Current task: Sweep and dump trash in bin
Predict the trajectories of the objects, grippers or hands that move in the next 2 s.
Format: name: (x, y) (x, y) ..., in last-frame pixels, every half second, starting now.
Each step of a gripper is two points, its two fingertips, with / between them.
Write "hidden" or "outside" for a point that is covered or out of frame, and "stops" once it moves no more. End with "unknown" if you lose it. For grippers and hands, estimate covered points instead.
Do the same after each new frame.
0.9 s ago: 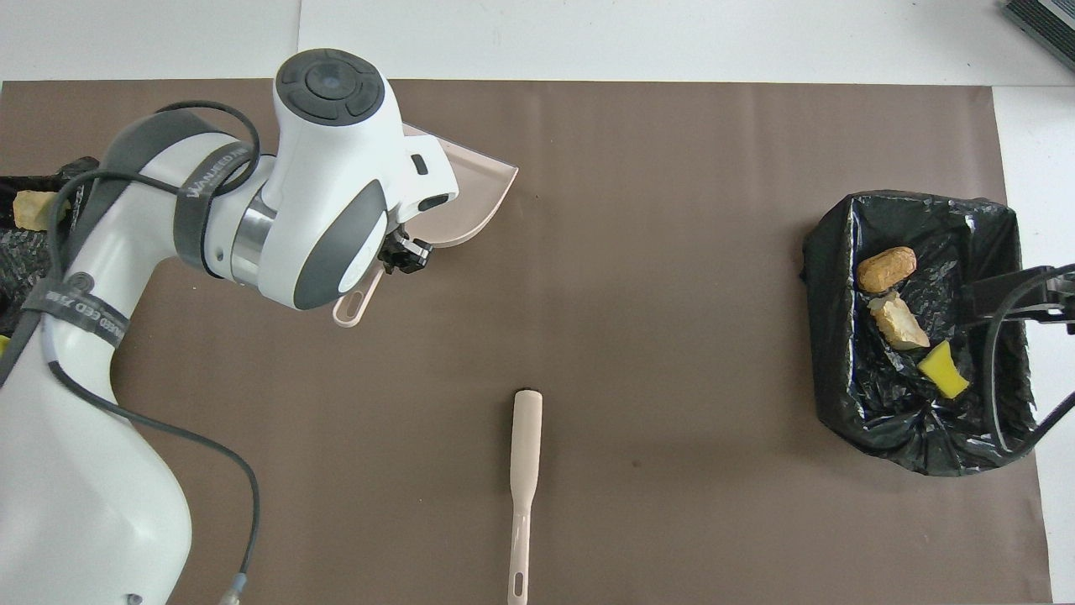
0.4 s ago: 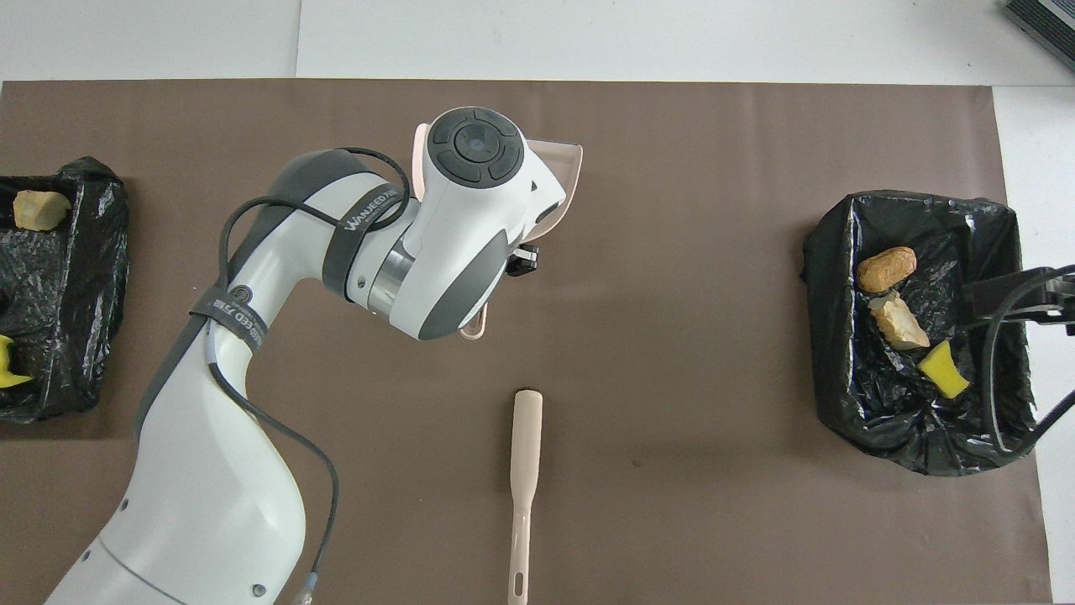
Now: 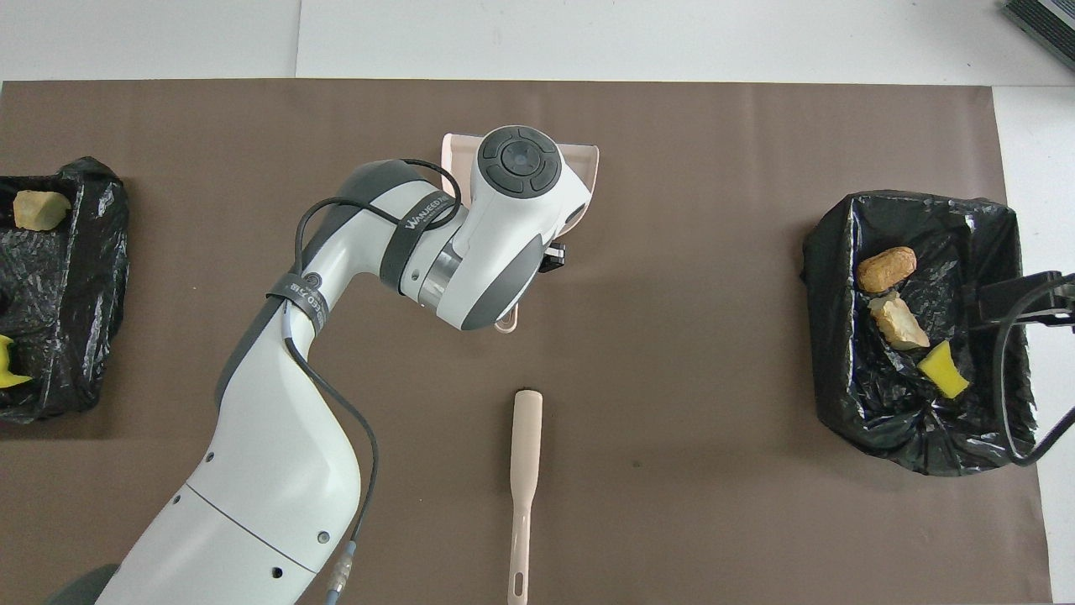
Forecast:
robot's left gripper: (521, 267)/(499, 265) (530, 276)/(497, 273) (517, 256)/(451, 244) (336, 262)/(250, 254) (210, 304)/(109, 290)

